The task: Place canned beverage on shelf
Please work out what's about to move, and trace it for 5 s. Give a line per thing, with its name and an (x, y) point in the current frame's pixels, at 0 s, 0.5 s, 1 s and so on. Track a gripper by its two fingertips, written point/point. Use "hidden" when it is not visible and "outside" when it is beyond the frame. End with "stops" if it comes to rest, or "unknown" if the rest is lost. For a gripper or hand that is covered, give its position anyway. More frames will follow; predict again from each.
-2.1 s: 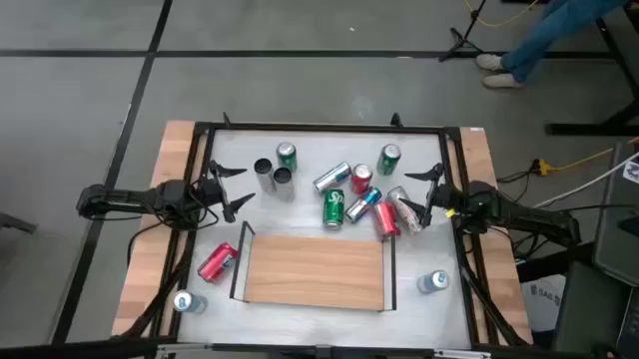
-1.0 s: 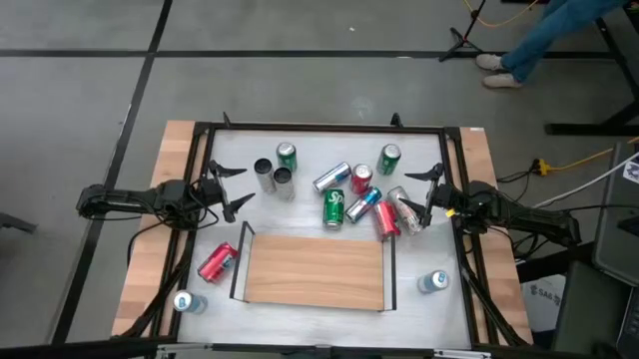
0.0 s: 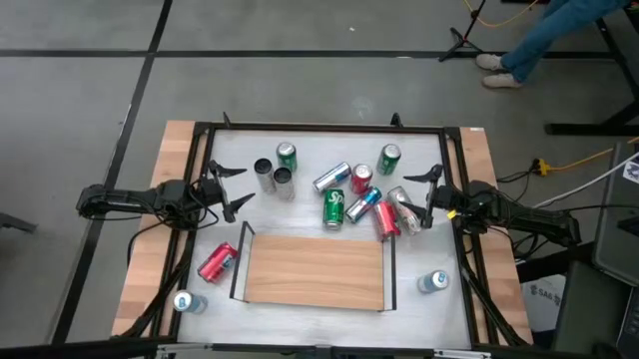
robot's right gripper: (399, 202)/(403, 179) (400, 201)/(402, 181) (413, 188)/(413, 168) (402, 169)/(412, 149) (389, 155)/(399, 135) (385, 159)/(385, 138) (387, 163)/(386, 143) (389, 165)/(387, 146) (389, 162)/(394, 146) (388, 159)/(401, 147) (388, 160)/(402, 146)

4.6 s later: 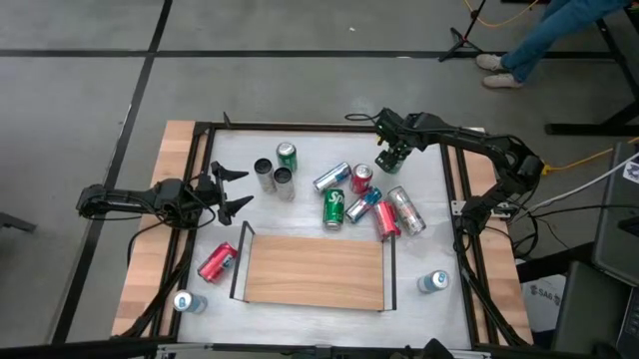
robot's right gripper: (388, 159)/(401, 147) (388, 161)/(402, 146) (387, 161)/(401, 142) (396, 162)/(396, 138) (401, 164)/(394, 140) (402, 168)/(395, 145) (401, 169)/(394, 147) (397, 167)/(394, 147) (395, 164)/(400, 148) (391, 162)/(403, 149) (390, 164)/(403, 149)

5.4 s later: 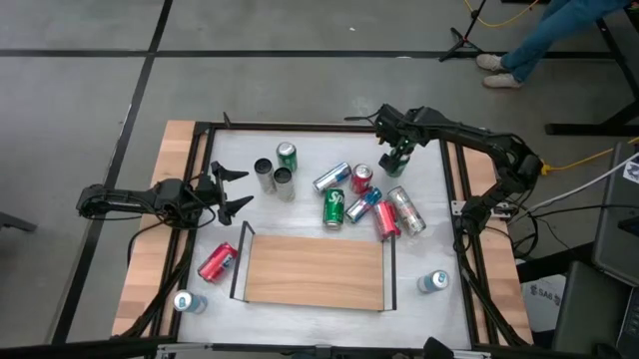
green soda can: (398, 162) (396, 162) (396, 162) (396, 162) (396, 162) (395, 163) (388, 171) (378, 186) (369, 222) (365, 270) (368, 285)
robot's right gripper: (390, 161)/(403, 143) (403, 166)/(402, 143) (403, 167)/(401, 145) (400, 170)/(399, 148) (400, 170)/(400, 153) (400, 170)/(399, 154) (399, 165)/(398, 147) (385, 177)/(383, 157) (381, 230)/(377, 207) (376, 284)/(369, 261) (377, 297)/(369, 275)

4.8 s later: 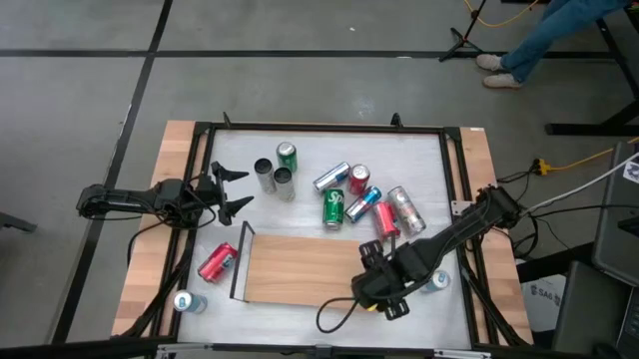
robot's left gripper: (250, 174)/(254, 197) (250, 174)/(254, 197) (250, 174)/(254, 197) (250, 174)/(254, 197) (250, 174)/(254, 197) (250, 174)/(254, 197) (249, 173)/(252, 193) (240, 155)/(246, 173) (269, 123)/(285, 138) (281, 126)/(300, 134) (280, 136)/(300, 143)
robot's right gripper: (377, 294)/(368, 272) (377, 297)/(369, 275) (374, 298)/(366, 277) (374, 298)/(366, 277) (376, 300)/(365, 275) (376, 301)/(365, 274) (375, 293)/(365, 264) (384, 259)/(379, 229) (393, 233)/(391, 204) (394, 217)/(393, 189) (390, 217)/(389, 189)

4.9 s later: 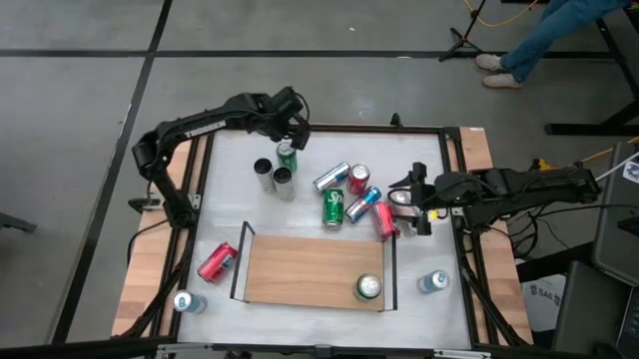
robot's left gripper: (281, 135)/(300, 142) (278, 138)/(298, 145) (274, 145)/(294, 150) (279, 146)/(299, 150) (279, 152)/(299, 156) (281, 154)/(298, 158) (292, 153)/(305, 161) (297, 153)/(302, 167) stops

